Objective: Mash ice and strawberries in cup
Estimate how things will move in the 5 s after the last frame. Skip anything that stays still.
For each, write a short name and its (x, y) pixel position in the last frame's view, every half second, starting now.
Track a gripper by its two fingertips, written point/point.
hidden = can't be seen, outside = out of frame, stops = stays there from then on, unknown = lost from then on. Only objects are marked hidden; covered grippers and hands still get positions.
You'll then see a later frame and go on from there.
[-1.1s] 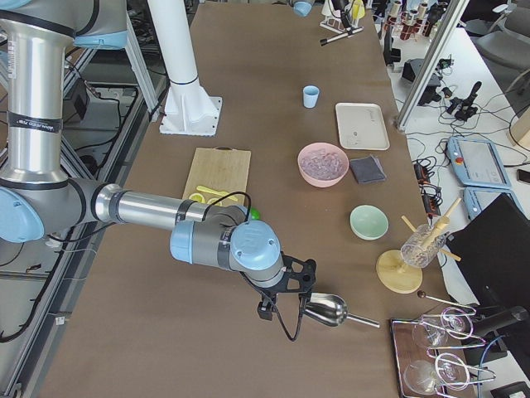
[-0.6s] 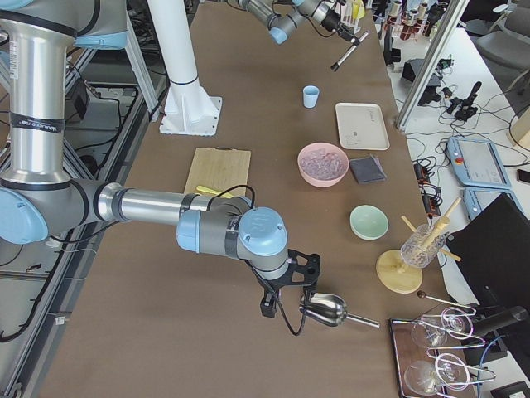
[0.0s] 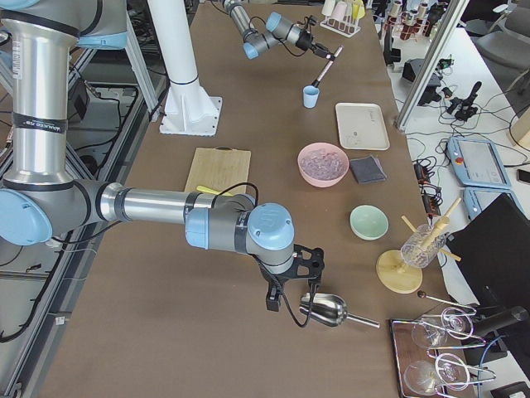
steel muddler with black tip: (326, 67) (324, 72) (322, 71) (321, 70) (323, 61) (334, 34) (321, 34) (304, 40) (291, 44) stops
robot's left gripper: (335, 60)/(335, 61) (331, 63)/(331, 65) (333, 55)/(332, 56) (325, 65)/(324, 67) (333, 57)/(333, 58) (347, 29)/(347, 30) (320, 23)/(321, 23) (299, 39)/(299, 41) (300, 44)/(300, 46) (307, 33)/(305, 38) (319, 6)/(320, 13)
robot's right gripper: (283, 270)/(277, 302) (283, 269)/(278, 301) (284, 268)/(278, 300) (283, 269)/(277, 301) (281, 271)/(275, 304) (280, 271)/(274, 304) (276, 271)/(269, 303) stops

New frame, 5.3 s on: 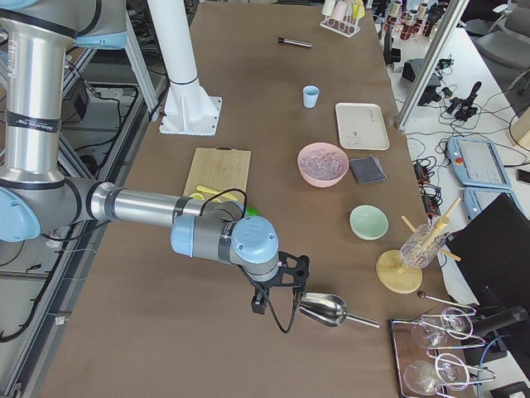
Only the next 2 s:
robot's right gripper: (272, 271)/(264, 303) (271, 272)/(264, 305) (275, 277)/(271, 309) (279, 280)/(275, 313) (280, 283)/(276, 315)

